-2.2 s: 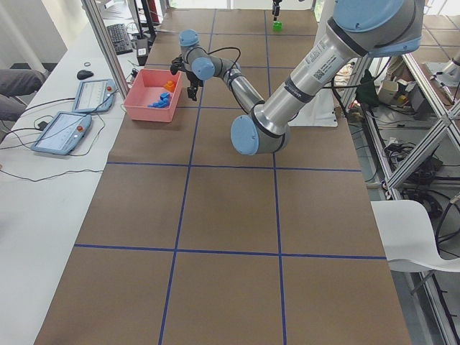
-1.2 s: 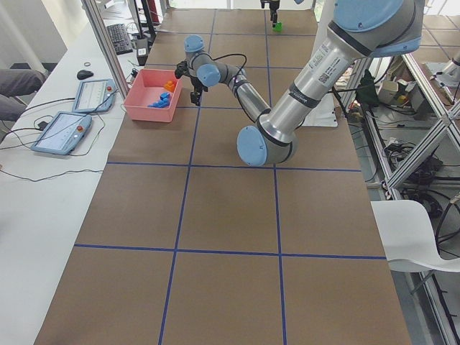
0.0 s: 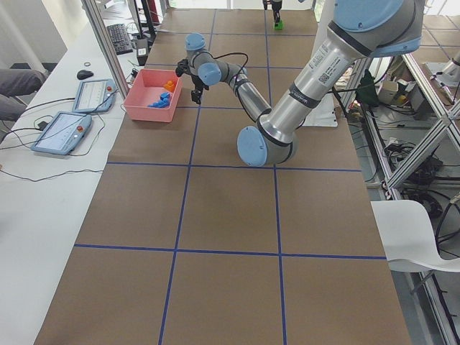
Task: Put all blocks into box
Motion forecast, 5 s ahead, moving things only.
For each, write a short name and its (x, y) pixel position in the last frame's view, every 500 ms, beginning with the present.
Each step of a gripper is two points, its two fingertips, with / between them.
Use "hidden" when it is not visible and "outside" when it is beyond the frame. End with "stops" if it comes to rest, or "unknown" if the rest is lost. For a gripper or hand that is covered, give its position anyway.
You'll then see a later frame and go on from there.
green block: (278, 25) (270, 26) (259, 25) (241, 21) (224, 18) (207, 17) (189, 21) (178, 38) (171, 61) (164, 83) (158, 86)
robot's left gripper: (199, 104)/(207, 91) (202, 113)/(210, 100) (203, 132)/(213, 120) (193, 159)/(202, 145) (189, 189)/(201, 172) (190, 218)/(205, 198) (193, 242)/(207, 218) stops
robot's right gripper: (277, 27)/(276, 24) (271, 26)/(270, 24) (257, 27)/(256, 25) (237, 24)/(237, 23) (220, 20)/(221, 18) (204, 15)/(205, 12) (188, 19)/(190, 16) (166, 38)/(168, 35) (153, 59)/(156, 56) (154, 72)/(158, 66) (154, 61)/(160, 52)

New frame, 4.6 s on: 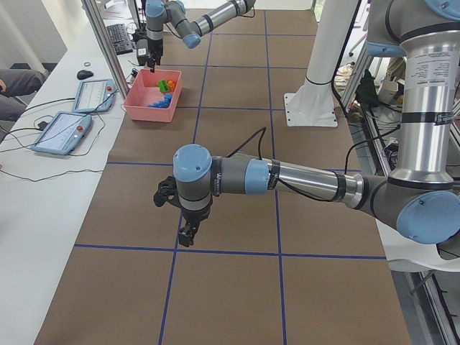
green block: (163, 86) (157, 86) (152, 87) (147, 88) stops
robot's left gripper: (190, 242)/(204, 218) (193, 245)/(206, 221) (204, 257)/(216, 231) (212, 261)/(221, 235) stops
robot's right gripper: (153, 72)/(158, 65) (155, 58)/(161, 49) (175, 29)/(177, 20) (196, 2)/outside outside outside (234, 3)/outside stops

